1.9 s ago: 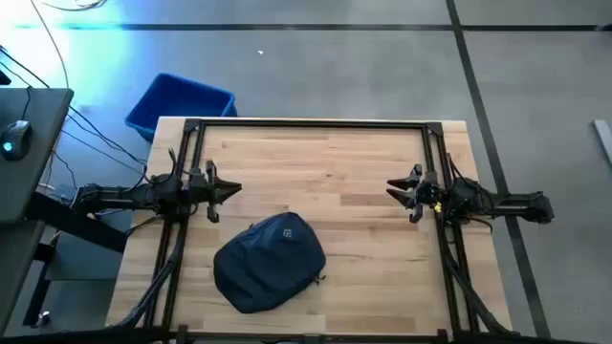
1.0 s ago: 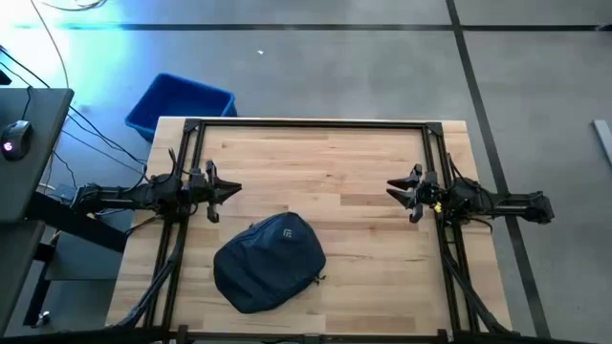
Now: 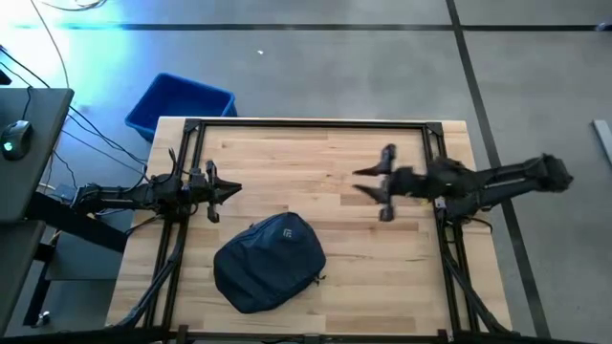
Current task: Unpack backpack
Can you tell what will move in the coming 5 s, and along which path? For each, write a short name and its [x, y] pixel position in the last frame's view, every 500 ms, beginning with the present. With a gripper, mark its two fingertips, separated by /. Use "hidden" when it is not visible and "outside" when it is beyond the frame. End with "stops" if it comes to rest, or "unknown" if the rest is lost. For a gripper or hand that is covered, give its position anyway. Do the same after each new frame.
dark blue backpack: [270, 263] [270, 263] [270, 263] [270, 263] [265, 258] [307, 207] [302, 234] [300, 241] [299, 244] [297, 247] [296, 250]
robot's left gripper: [242, 187]/[242, 188] [242, 187]/[242, 188] [242, 187]/[242, 188] [242, 187]/[242, 187] [242, 187]/[242, 187] [242, 186]/[242, 187] [242, 188]/[242, 189] [242, 201]/[242, 202] [240, 226]/[240, 226] stops
robot's right gripper: [351, 185]/[352, 174] [323, 237]/[314, 221] [333, 268]/[316, 258] [314, 265]/[302, 253] [302, 248]/[302, 247] [318, 180]/[318, 180] [312, 254]/[312, 254] [288, 284]/[288, 284] [284, 278]/[284, 278] [292, 291]/[281, 275] [278, 217]/[273, 201]

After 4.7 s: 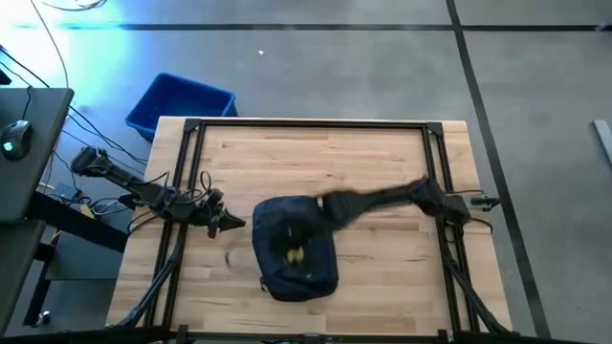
dark blue backpack: [295, 248] [296, 250] [296, 252] [296, 225] [299, 241] [294, 271] [286, 281] [284, 282] [288, 270] [290, 267] [291, 265]
robot's left gripper: [245, 225]/[245, 225] [243, 232]/[243, 233] [245, 225]/[245, 226] [245, 223]/[245, 224] [243, 226]/[243, 227] [244, 222]/[244, 224] [238, 248]/[234, 252] [236, 251]/[234, 255] [238, 246]/[237, 250] [244, 232]/[242, 236] [246, 228]/[246, 234]
robot's right gripper: [278, 265]/[267, 244] [283, 211]/[281, 198] [293, 223]/[292, 219] [315, 169]/[315, 168] [335, 253]/[335, 253] [332, 262]/[331, 250] [291, 256]/[285, 239] [284, 246]/[279, 233] [291, 225]/[290, 224] [300, 220]/[300, 220] [301, 225]/[301, 225]

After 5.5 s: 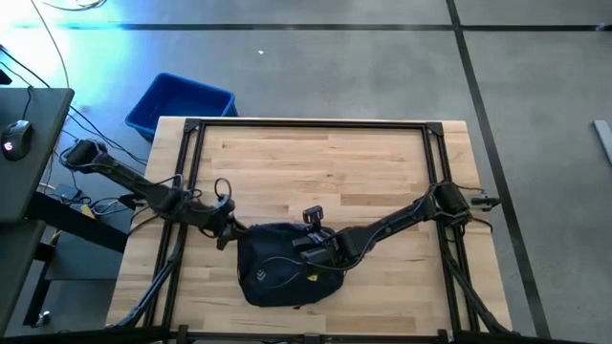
dark blue backpack: [291, 265] [285, 257] [287, 262] [291, 268] [293, 270] [291, 264] [291, 261] [291, 260] [288, 255] [283, 247] [279, 246]
robot's left gripper: [250, 233]/[250, 237] [259, 215]/[259, 215] [269, 225]/[269, 225] [273, 228]/[273, 228] [273, 226]/[273, 226] [265, 216]/[265, 216] [267, 218]/[267, 218] [268, 220]/[268, 220] [263, 213]/[263, 213] [253, 204]/[253, 204] [246, 204]/[247, 204]
robot's right gripper: [301, 227]/[301, 227] [302, 235]/[301, 231] [299, 244]/[293, 232] [287, 232]/[282, 223] [279, 226]/[278, 226] [294, 230]/[294, 230] [286, 213]/[285, 208] [279, 227]/[275, 219] [286, 218]/[286, 218] [332, 216]/[332, 216] [340, 246]/[340, 246]

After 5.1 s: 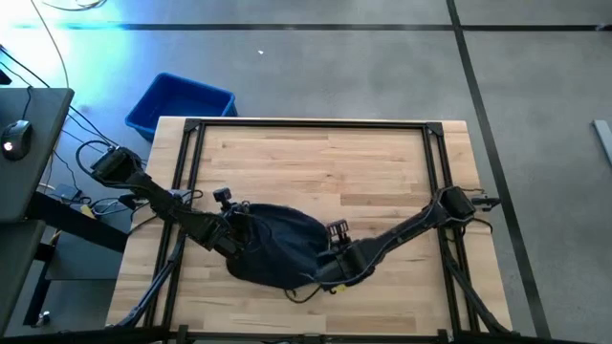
dark blue backpack: [278, 247] [278, 260] [278, 263] [278, 264] [278, 265] [277, 263] [277, 262] [276, 262] [280, 248] [287, 229] [291, 222]
robot's left gripper: [246, 205]/[247, 207] [260, 228]/[261, 238] [316, 251]/[312, 261] [333, 249]/[326, 264] [326, 256]/[325, 257] [324, 243]/[324, 243] [321, 249]/[321, 249] [321, 248]/[321, 248] [326, 224]/[326, 225] [323, 193]/[323, 193] [310, 213]/[310, 221]
robot's right gripper: [339, 247]/[339, 247] [337, 260]/[337, 260] [332, 267]/[332, 267] [332, 271]/[332, 271] [332, 284]/[332, 284] [330, 289]/[330, 289] [327, 275]/[330, 264] [326, 257]/[328, 254] [326, 277]/[326, 277] [310, 293]/[310, 293] [331, 277]/[331, 277]

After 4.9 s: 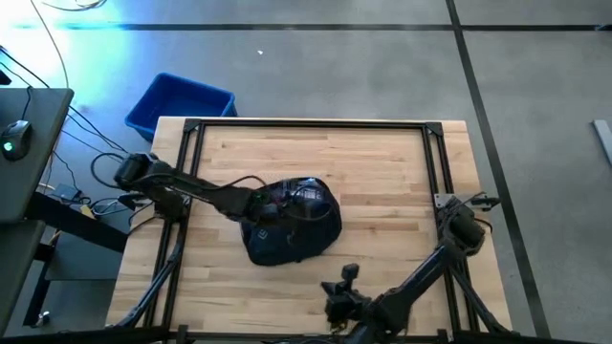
dark blue backpack: [291, 222] [291, 222] [290, 222] [290, 221] [290, 219] [289, 219] [289, 219] [297, 221] [309, 223] stops
robot's left gripper: [311, 207]/[312, 213] [308, 217]/[308, 226] [302, 221]/[302, 234] [292, 187]/[296, 201] [284, 237]/[284, 252] [291, 253]/[292, 269] [300, 254]/[301, 269] [280, 227]/[284, 239] [301, 257]/[303, 270] [316, 261]/[316, 274] [313, 270]/[313, 270]
robot's right gripper: [322, 283]/[322, 283] [347, 264]/[344, 260] [343, 243]/[335, 234] [355, 232]/[348, 222] [356, 246]/[355, 236] [343, 237]/[340, 230] [339, 229]/[334, 222] [336, 242]/[336, 242] [323, 260]/[323, 260] stops

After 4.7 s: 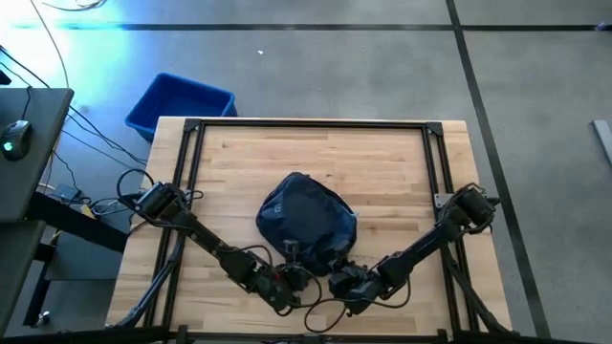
dark blue backpack: [307, 224] [307, 225] [307, 226] [306, 238] [305, 244] [308, 240] [310, 238] [311, 238] [312, 237] [311, 212] [306, 202]
first aid kit: hidden hidden hidden hidden hidden hidden hidden hidden [326, 246] [324, 237] [320, 226]
robot's left gripper: [316, 265]/[317, 272] [300, 262]/[300, 263] [254, 220]/[254, 220] [248, 212]/[248, 213] [247, 232]/[253, 241] [264, 217]/[268, 223] [271, 252]/[271, 260] [299, 265]/[295, 270] [308, 230]/[308, 231] [274, 142]/[274, 142] [262, 137]/[268, 145]
robot's right gripper: [321, 262]/[321, 262] [323, 261]/[323, 261] [325, 267]/[325, 267] [317, 280]/[317, 280] [317, 286]/[316, 285] [308, 297]/[308, 294] [316, 292]/[313, 283] [333, 299]/[331, 286] stops

